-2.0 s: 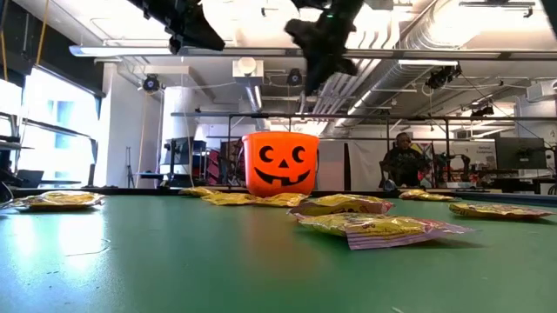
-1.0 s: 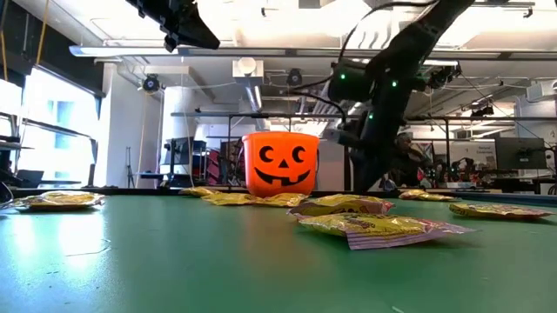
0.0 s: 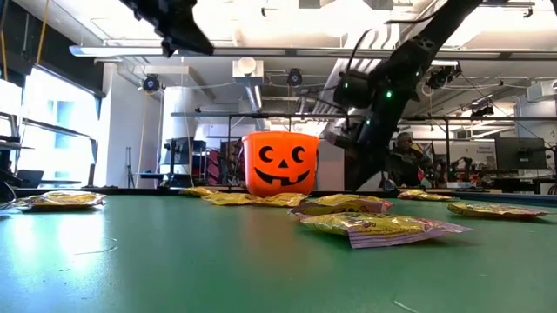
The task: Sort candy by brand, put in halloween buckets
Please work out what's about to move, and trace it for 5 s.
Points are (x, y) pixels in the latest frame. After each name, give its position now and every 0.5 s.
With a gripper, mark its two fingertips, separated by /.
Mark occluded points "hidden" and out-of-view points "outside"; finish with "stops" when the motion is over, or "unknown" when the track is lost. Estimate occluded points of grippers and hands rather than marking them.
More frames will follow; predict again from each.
yellow candy packet: (413, 194) (413, 194) (413, 194) (413, 194) (413, 194) (413, 194) (413, 194) (413, 193) (413, 186) (403, 175) (393, 165)
robot's left gripper: (213, 53)/(214, 51) (183, 112)/(184, 110) (165, 170)/(165, 170) (167, 199)/(167, 199) (171, 205)/(171, 205) (196, 156)/(196, 156) (199, 130)/(199, 130) stops
robot's right gripper: (350, 191)/(350, 191) (341, 159)/(341, 159) (348, 163)/(348, 163) (358, 173)/(358, 173) (373, 153)/(374, 153) (396, 165)/(416, 167) (402, 188)/(427, 189) (413, 198)/(424, 198) (413, 186)/(413, 186) (400, 164)/(400, 164) (391, 149)/(391, 149)

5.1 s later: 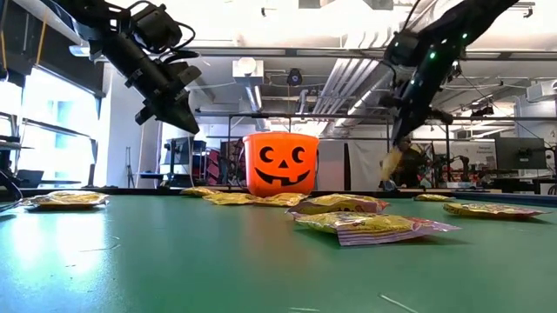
yellow candy packet: (391, 163) (393, 196) (393, 196) (394, 196) (396, 196) (397, 197) hidden hidden hidden hidden hidden
robot's right gripper: (392, 142)/(392, 142) (402, 131)/(402, 131) (380, 146)/(393, 151) (373, 182)/(400, 183) (380, 199)/(401, 199) (384, 189)/(384, 189) (387, 82)/(387, 82) outside outside outside outside

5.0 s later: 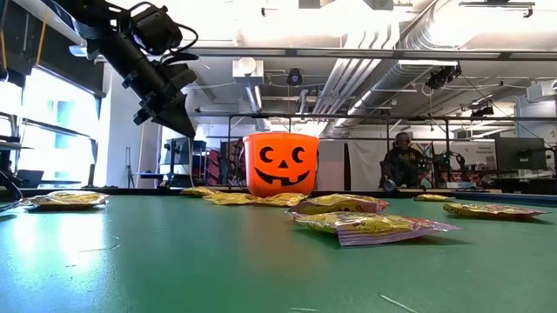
yellow candy packet: (231, 198) (231, 198) (231, 198) (231, 198) (231, 198) (234, 199) (240, 191) (251, 141) (272, 50) (284, 32) (289, 22)
yellow candy packet: (282, 200) (282, 200) (282, 200) (282, 200) (282, 200) (284, 200) (289, 200) (297, 200) stops
robot's left gripper: (194, 135)/(194, 135) (194, 135)/(195, 135) (199, 132)/(199, 132) (204, 128)/(204, 128) (207, 168)/(212, 164) (215, 199)/(224, 192) (225, 204)/(227, 202) (248, 135)/(248, 135) (263, 57)/(263, 57) (278, 34)/(278, 34) (282, 23)/(282, 23)
robot's right gripper: outside outside outside (433, 4)/(433, 4) (347, 72)/(347, 72) (344, 84)/(344, 84) (338, 78)/(338, 78) (326, 64)/(333, 76) (308, 21)/(316, 47) (299, 10)/(305, 33) (300, 18)/(300, 19)

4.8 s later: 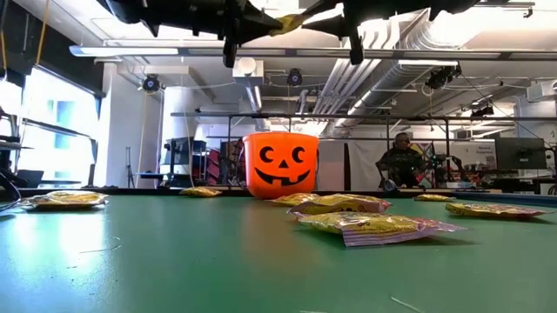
robot's left gripper: (281, 27)/(281, 27) (281, 26)/(282, 23) (280, 32)/(282, 20) (275, 55)/(278, 44) (274, 56)/(277, 46) (270, 66)/(274, 57) (267, 71)/(271, 63) (264, 79)/(266, 72) (263, 74)/(263, 74) (262, 79)/(262, 79) (256, 89)/(256, 89)
robot's right gripper: (299, 16)/(301, 24) (302, 8)/(302, 8) outside outside outside outside outside outside outside (324, 86)/(334, 107) (334, 176)/(341, 183)

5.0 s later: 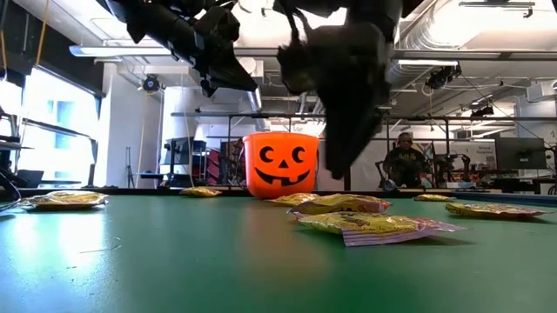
yellow candy packet: (340, 205) (340, 204) (366, 149) (394, 71) hidden hidden hidden hidden hidden hidden hidden
robot's left gripper: (256, 89)/(256, 89) (256, 89)/(256, 89) (256, 89)/(256, 89) (256, 88)/(256, 88) (255, 86)/(255, 86) (250, 92)/(250, 92) (224, 105)/(224, 105) (137, 135)/(135, 133) (104, 175)/(98, 169) (106, 195)/(101, 193) (93, 202)/(90, 202)
robot's right gripper: (329, 173)/(336, 181) (380, 220)/(378, 222) (386, 201)/(386, 201) (501, 5)/(501, 5) outside outside outside (475, 18)/(476, 27) (424, 66)/(427, 73) (411, 67)/(414, 73) (412, 67)/(414, 74)

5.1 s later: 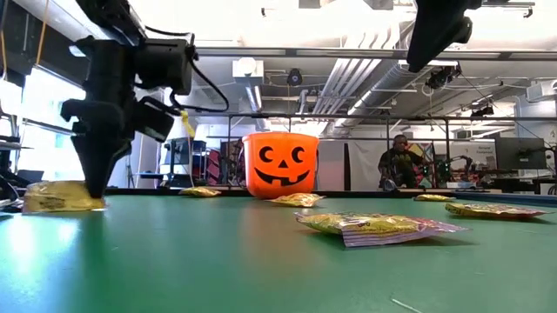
yellow candy packet: (64, 197) (157, 144) (289, 41) (305, 2) hidden hidden hidden hidden hidden hidden hidden
robot's left gripper: (98, 198)/(97, 198) (177, 149)/(177, 149) (301, 31)/(301, 31) outside outside outside (309, 9)/outside (304, 35)/(306, 18) (287, 70)/(290, 56) (290, 116)/(295, 107) (273, 168)/(283, 163)
robot's right gripper: (412, 68)/(414, 74) (421, 51)/(424, 60) outside/(349, 6) outside outside outside outside outside outside outside outside

